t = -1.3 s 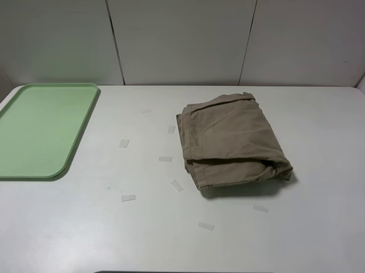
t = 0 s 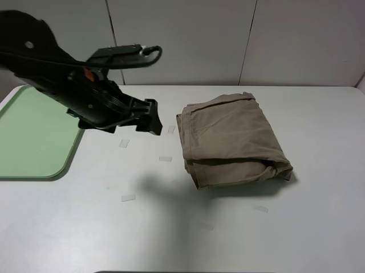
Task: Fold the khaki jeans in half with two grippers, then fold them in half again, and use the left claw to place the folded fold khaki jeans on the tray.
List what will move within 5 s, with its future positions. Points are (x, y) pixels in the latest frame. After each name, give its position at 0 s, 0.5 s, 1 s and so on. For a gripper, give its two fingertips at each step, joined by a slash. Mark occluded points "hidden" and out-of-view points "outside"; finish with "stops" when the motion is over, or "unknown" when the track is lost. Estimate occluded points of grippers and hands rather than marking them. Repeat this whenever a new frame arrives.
folded khaki jeans: (232, 142) (232, 142) (232, 142) (234, 142) (232, 141) (221, 141) (178, 139) (132, 130) (87, 120) (52, 110) (40, 106)
black robot gripper: (159, 134)/(144, 131) (191, 144)/(173, 144) (216, 151)/(197, 155) (214, 150)/(204, 155) (207, 147)/(203, 149) (194, 137)/(191, 139) (151, 128)/(147, 129) (106, 118)/(102, 120) (62, 109)/(59, 110) (26, 102)/(23, 103) (12, 105)/(9, 106)

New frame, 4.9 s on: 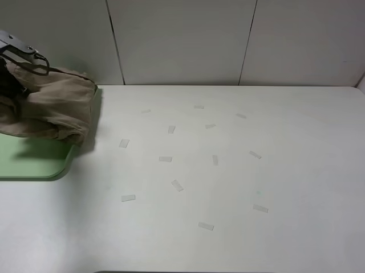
folded khaki jeans: (42, 105) (35, 112) (30, 115) stops
black robot gripper: (14, 101)/(10, 103) (8, 115)/(4, 117) (8, 114)/(1, 118) (20, 108)/(3, 114) (24, 107)/(5, 110) outside outside outside outside outside outside

